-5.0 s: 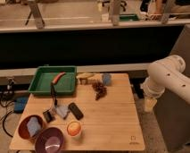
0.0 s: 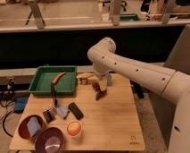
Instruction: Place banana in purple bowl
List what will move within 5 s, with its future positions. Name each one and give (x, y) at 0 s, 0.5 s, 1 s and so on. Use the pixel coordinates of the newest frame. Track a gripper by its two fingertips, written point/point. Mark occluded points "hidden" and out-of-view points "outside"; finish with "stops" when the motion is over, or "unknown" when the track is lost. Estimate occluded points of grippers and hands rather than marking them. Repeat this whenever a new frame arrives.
robot's right gripper: (102, 90)/(94, 72) (99, 88)/(91, 71) (97, 87)/(89, 70) (94, 85)/(86, 69) (91, 84)/(83, 69) (90, 82)/(84, 70) (88, 79)/(84, 72) (89, 78)/(85, 71) (89, 76)/(86, 72) (89, 79)/(85, 70) (88, 82)/(82, 67)

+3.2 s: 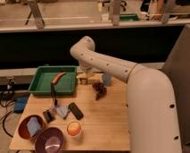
yellow banana: (86, 76) (86, 76) (86, 76) (86, 76) (86, 76) (86, 76) (86, 77) (87, 78) (87, 79) (87, 80) (88, 81)
robot's right gripper: (89, 79)/(85, 71) (89, 77)/(85, 72) (89, 76)/(86, 72) (89, 81)/(83, 68) (87, 82)/(82, 67) (86, 83)/(81, 68) (86, 83)/(81, 70) (85, 83)/(81, 71) (84, 81)/(81, 73) (84, 80)/(82, 75) (87, 81)/(83, 70)

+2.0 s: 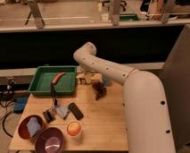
yellow banana: (86, 76) (86, 76) (86, 77) (87, 78) (87, 79) (87, 80) (88, 81) (88, 81) (88, 82) stops
robot's right gripper: (87, 82)/(82, 67) (86, 83)/(81, 68) (86, 83)/(81, 70) (85, 83)/(81, 71) (84, 81)/(81, 73) (84, 80)/(82, 75) (87, 81)/(83, 70) (88, 79)/(85, 71) (89, 77)/(87, 74) (91, 79)/(88, 72) (91, 79)/(89, 75)

